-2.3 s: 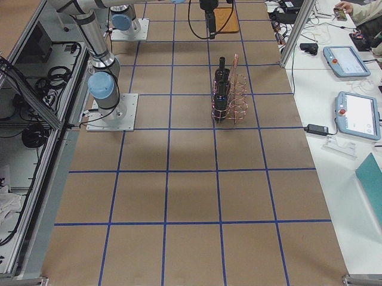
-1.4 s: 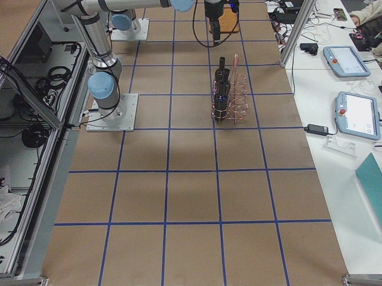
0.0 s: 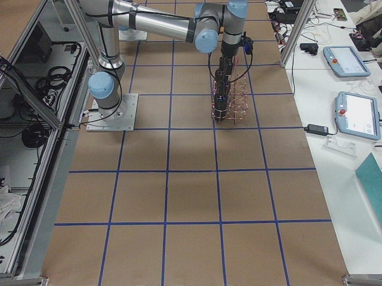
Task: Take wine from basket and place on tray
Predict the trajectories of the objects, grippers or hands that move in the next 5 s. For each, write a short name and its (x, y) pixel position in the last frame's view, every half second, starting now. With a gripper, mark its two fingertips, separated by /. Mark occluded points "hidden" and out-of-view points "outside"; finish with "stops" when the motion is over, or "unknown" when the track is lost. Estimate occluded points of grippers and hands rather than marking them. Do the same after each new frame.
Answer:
dark wine bottle: (223, 91) (223, 91) (223, 90) (224, 89) (225, 86) (222, 77) (214, 63) (205, 48) (204, 44) (205, 42) (202, 44)
robot's right gripper: (224, 67)/(226, 78) (224, 72)/(225, 79) (224, 73)/(225, 78) (226, 73)/(227, 77) (227, 71)/(228, 75) (231, 61)/(232, 66) (221, 45)/(222, 50) (208, 24)/(207, 29) (209, 20)/(208, 23) (207, 24)/(206, 28) (204, 27)/(203, 30)

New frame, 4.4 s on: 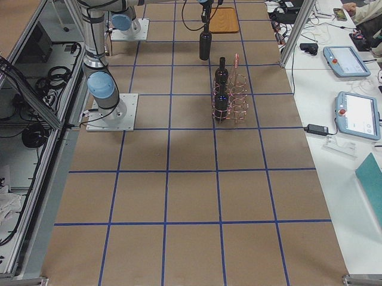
robot's left gripper: outside outside outside outside outside outside/(206, 4) (202, 12)/(204, 21) (201, 20)/(202, 28) (199, 25)/(199, 30) (201, 25)/(201, 29) (203, 25)/(204, 29)
robot's right gripper: (208, 24)/(206, 27) (204, 26)/(203, 30) (203, 29)/(201, 32) (204, 25)/(201, 33) (209, 20)/(207, 30) (207, 23)/(209, 34) (204, 26)/(207, 37) stops

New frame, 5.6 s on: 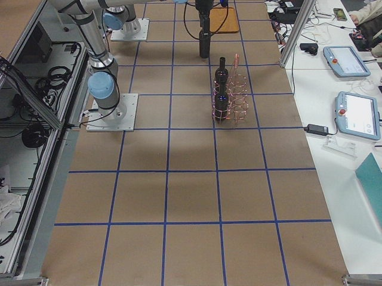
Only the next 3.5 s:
dark wine bottle: (205, 40) (212, 26) (219, 11) (223, 4) (224, 5) stops
robot's left gripper: (207, 19)/(208, 22) outside outside outside outside outside outside outside

